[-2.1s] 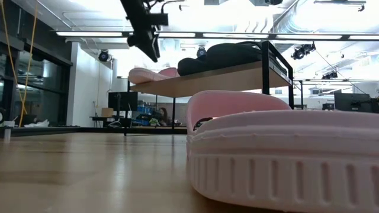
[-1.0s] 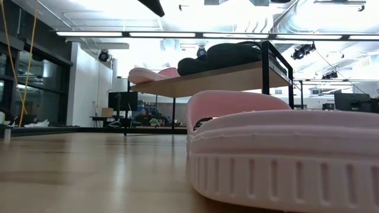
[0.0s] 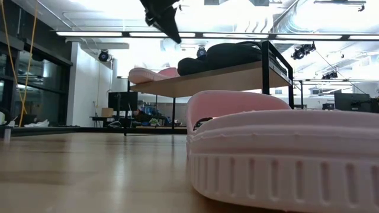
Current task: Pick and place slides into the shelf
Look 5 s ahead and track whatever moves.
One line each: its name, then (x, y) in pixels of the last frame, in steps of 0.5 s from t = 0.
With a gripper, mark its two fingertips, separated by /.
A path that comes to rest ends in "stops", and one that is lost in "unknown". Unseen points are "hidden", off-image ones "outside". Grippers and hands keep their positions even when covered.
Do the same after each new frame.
black slide sandal: (237, 57) (237, 57) (240, 57) (242, 57) stops
robot's left gripper: (183, 34)/(183, 34) (186, 40)/(186, 39) (192, 52)/(192, 52) (205, 50)/(205, 50) (204, 49)/(204, 49) (210, 23)/(212, 21) outside outside outside outside (233, 16)/(235, 6)

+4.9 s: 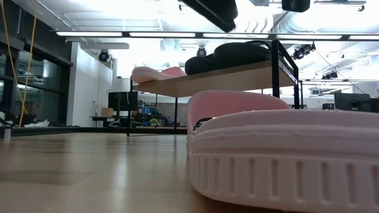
pink slide sandal: (284, 151) (284, 151) (284, 151) (284, 150) (281, 151) (280, 140) (263, 113) (228, 84) (197, 44) (182, 25) (180, 7)
robot's left gripper: (234, 13)/(235, 3) (233, 43)/(235, 41) (232, 59)/(234, 62) (232, 92)/(233, 101) (233, 93)/(235, 102) (234, 94)/(235, 101) (234, 100)/(234, 100) (215, 84)/(215, 84) (210, 40)/(210, 40) outside outside

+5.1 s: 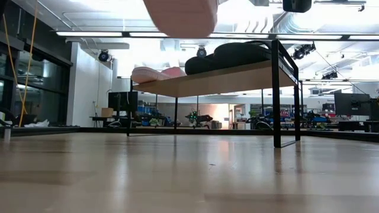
pink slide sandal: (181, 3) (185, 6) (203, 9) (192, 13) (169, 7) (147, 1) (138, 1) (148, 5) (147, 10) (152, 12) (167, 22)
robot's left gripper: outside outside outside (199, 5)/(199, 5) outside outside outside outside outside (166, 1)/(166, 1) (183, 12)/(183, 13)

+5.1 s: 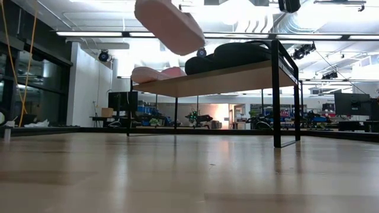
pink slide sandal: (170, 25) (175, 34) (180, 42) (184, 50) (184, 56) (182, 60) (179, 60) (179, 60) (189, 52) (195, 49) (194, 55)
robot's left gripper: (185, 16)/(185, 16) (191, 21)/(191, 21) (195, 33)/(195, 33) (198, 41)/(198, 42) (200, 48)/(200, 48) (193, 55)/(193, 55) (194, 55)/(194, 55) (194, 53)/(192, 57) (196, 44)/(195, 48) (196, 32)/(196, 34) (194, 36)/(194, 38)

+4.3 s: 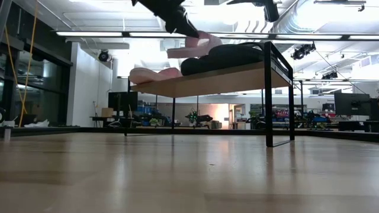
pink slide sandal: (195, 47) (194, 53) (193, 59) (192, 63) (192, 64) (191, 65) (182, 67) (176, 66) (174, 67) (171, 67) (170, 67)
wooden shelf with black metal frame: (213, 85) (213, 85) (213, 85) (213, 85) (213, 85) (213, 85) (209, 85) (203, 85) stops
pink slide sandal: (155, 75) (155, 75) (155, 75) (155, 75) (155, 75) (155, 75) (152, 75) (146, 75) (145, 75) stops
black slide sandal: (207, 65) (207, 65) (207, 65) (207, 65) (207, 65) (207, 65) (204, 65) (199, 65) stops
black slide sandal: (239, 57) (239, 57) (239, 57) (239, 57) (239, 57) (239, 57) (235, 58) (229, 58) stops
robot's left gripper: (200, 25)/(200, 28) (194, 37)/(193, 38) (197, 42)/(196, 43) (204, 51)/(203, 52) (205, 49)/(203, 51) (204, 55)/(203, 57) (197, 61)/(197, 61) (192, 54)/(192, 54) (189, 56)/(188, 56) (190, 56)/(189, 57) (190, 54)/(188, 57)

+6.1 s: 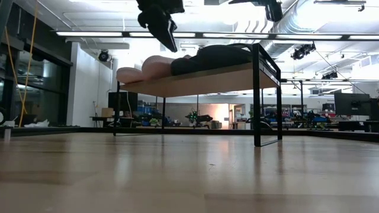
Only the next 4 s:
wooden shelf with black metal frame: (201, 85) (201, 85) (202, 85) (203, 85) (208, 85) stops
pink slide sandal: (143, 75) (143, 75) (143, 75) (144, 75) (148, 75) stops
black slide sandal: (197, 65) (197, 65) (198, 65) (199, 66) (204, 66) stops
black slide sandal: (228, 58) (228, 58) (229, 58) (230, 58) (237, 58) (241, 59) stops
robot's left gripper: (178, 42)/(177, 42) (182, 39)/(182, 39) (185, 41)/(185, 41) (188, 52)/(188, 52) (189, 64)/(189, 64) (192, 63)/(192, 63) (198, 30)/(198, 30) outside outside
robot's right gripper: outside/(230, 1) outside/(230, 2) outside/(230, 1) outside outside outside/(231, 0) outside/(231, 2) outside outside

